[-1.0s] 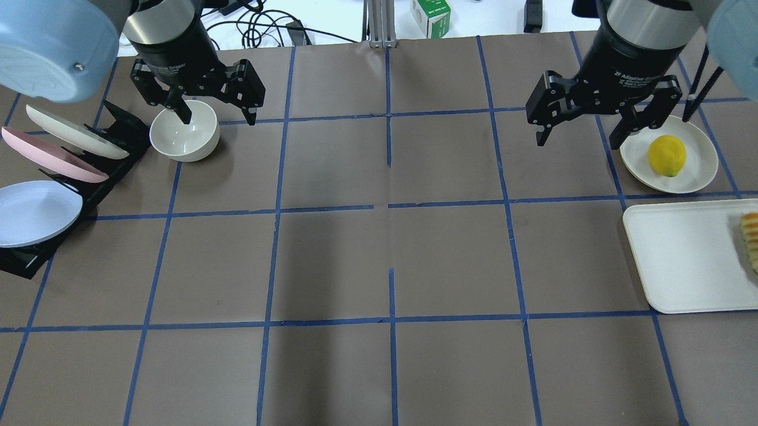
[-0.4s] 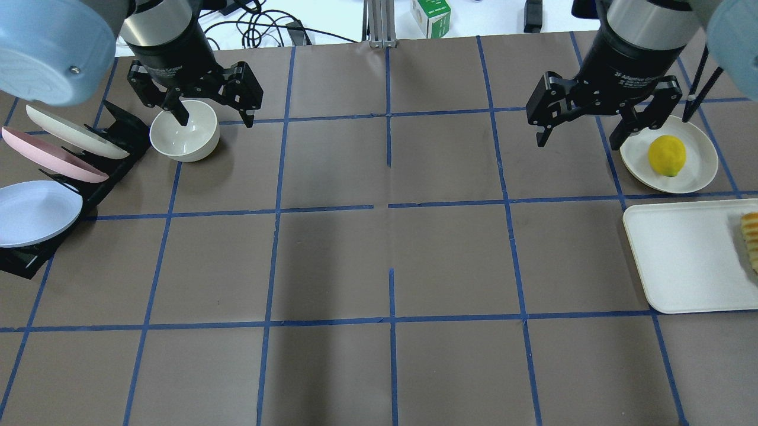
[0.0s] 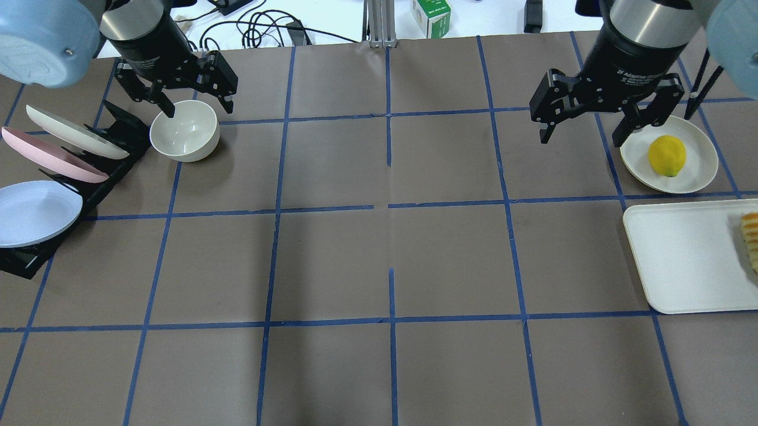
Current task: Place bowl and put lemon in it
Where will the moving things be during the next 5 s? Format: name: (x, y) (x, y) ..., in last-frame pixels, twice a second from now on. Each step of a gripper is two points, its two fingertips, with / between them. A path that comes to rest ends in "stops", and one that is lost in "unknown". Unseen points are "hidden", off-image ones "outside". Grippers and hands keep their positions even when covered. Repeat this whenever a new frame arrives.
white bowl: (185, 131) (185, 131) (185, 131) (185, 131) (186, 131) (191, 129) (233, 128) (327, 149) (379, 170) (383, 182) (383, 182)
yellow lemon: (667, 155) (667, 155) (667, 155) (667, 155) (667, 155) (666, 158) (669, 160) (670, 150) (617, 139) (521, 143) (464, 145)
robot's left gripper: (174, 114)/(227, 110) (138, 126)/(179, 121) (134, 132)/(170, 131) (136, 142)/(170, 141) (146, 141)/(170, 140) (160, 139)/(160, 139) (206, 126)/(206, 126) (311, 149)/(311, 149) (347, 177)/(347, 177) (350, 190)/(353, 189) (279, 154)/(319, 151)
robot's right gripper: (546, 138)/(613, 142) (608, 118)/(674, 124) (674, 119)/(729, 119) (672, 136)/(717, 132) (648, 142)/(689, 142) (643, 149)/(681, 150) (655, 157)/(682, 157) (659, 148)/(688, 148) (599, 136)/(632, 137) (501, 141)/(533, 142) (451, 141)/(481, 145)

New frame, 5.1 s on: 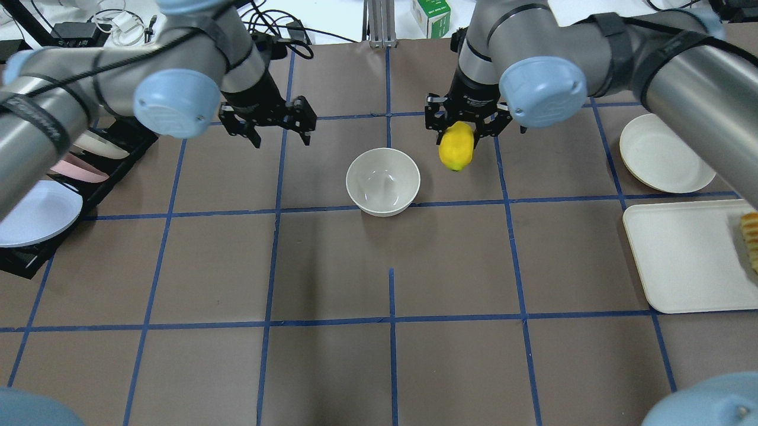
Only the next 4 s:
yellow lemon: (456, 146) (428, 160) (400, 175) (379, 186) stops
robot's left gripper: (263, 145)/(306, 143) (176, 119)/(229, 119) (161, 122)/(217, 124) (171, 131)/(228, 135) stops
robot's right gripper: (441, 142)/(471, 146) (386, 162)/(414, 166) (372, 185)/(398, 189) (361, 176)/(397, 181) (384, 157)/(427, 164) (462, 138)/(516, 146) (504, 141)/(566, 147) (523, 141)/(587, 148) (531, 141)/(596, 148)

